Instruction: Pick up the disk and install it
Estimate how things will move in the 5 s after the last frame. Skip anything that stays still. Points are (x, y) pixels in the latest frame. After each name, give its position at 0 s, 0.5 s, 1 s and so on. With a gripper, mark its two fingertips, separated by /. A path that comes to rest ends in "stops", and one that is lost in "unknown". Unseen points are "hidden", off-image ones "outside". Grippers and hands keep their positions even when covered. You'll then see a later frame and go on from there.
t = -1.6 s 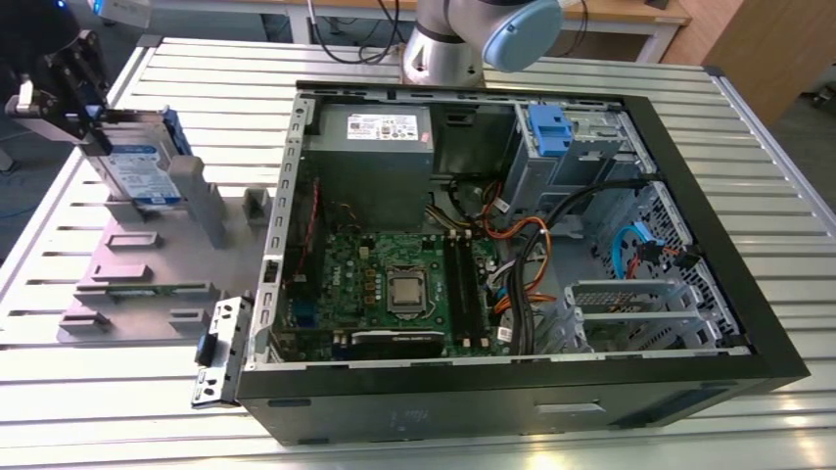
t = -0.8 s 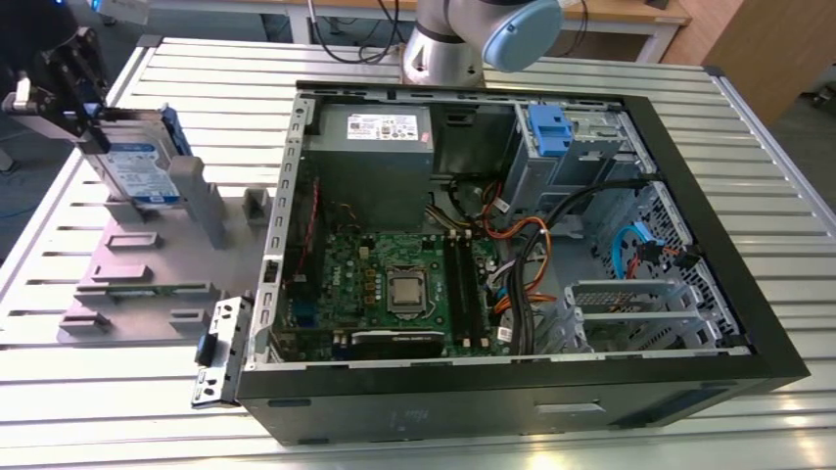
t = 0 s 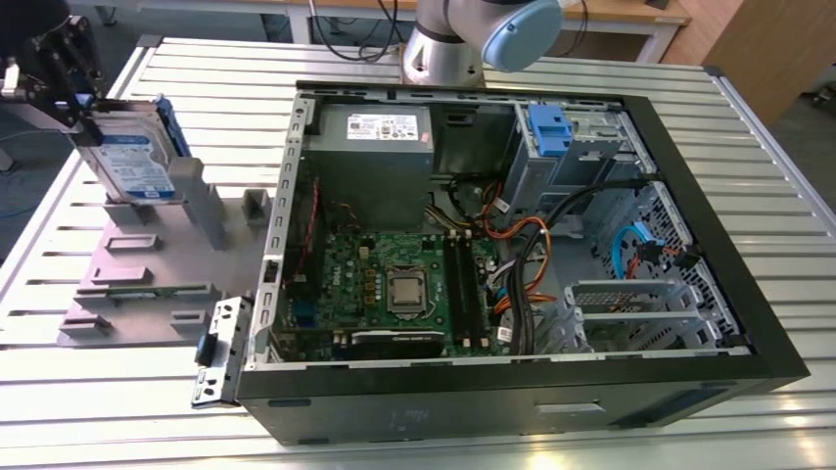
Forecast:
gripper: (115, 150)/(107, 167) (115, 150)/(107, 167) (114, 149)/(106, 166) (114, 148)/(106, 166) (113, 148)/(106, 165) (113, 147)/(105, 164) (112, 147)/(105, 164) (112, 146)/(104, 163) (111, 145)/(103, 162) (108, 140)/(100, 157) (105, 135)/(97, 153)

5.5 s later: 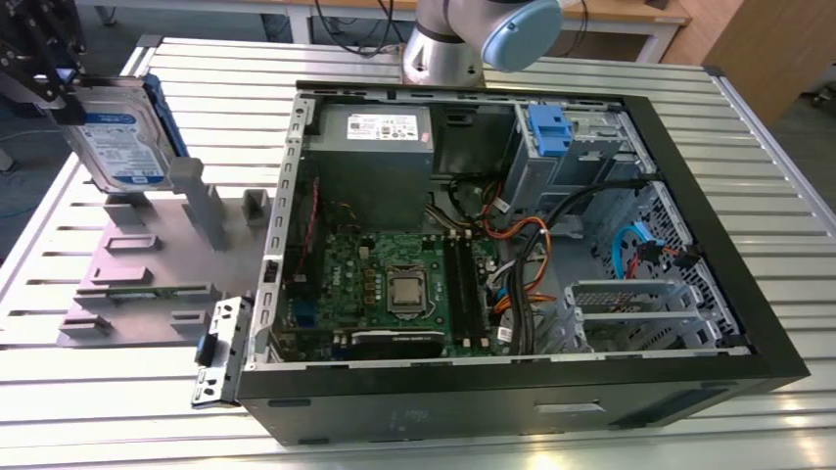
hard disk in blue caddy: (125, 136) (124, 133) (123, 131) (122, 129) (121, 128) (120, 126) (119, 126) (119, 124) (118, 121) stops
gripper: (100, 131)/(92, 148) (99, 130)/(89, 146) (97, 128)/(88, 145) (93, 123)/(84, 140) (93, 122)/(83, 139) (92, 121)/(82, 138) (91, 119)/(81, 136) (90, 117)/(80, 134) (89, 115)/(80, 132) stops

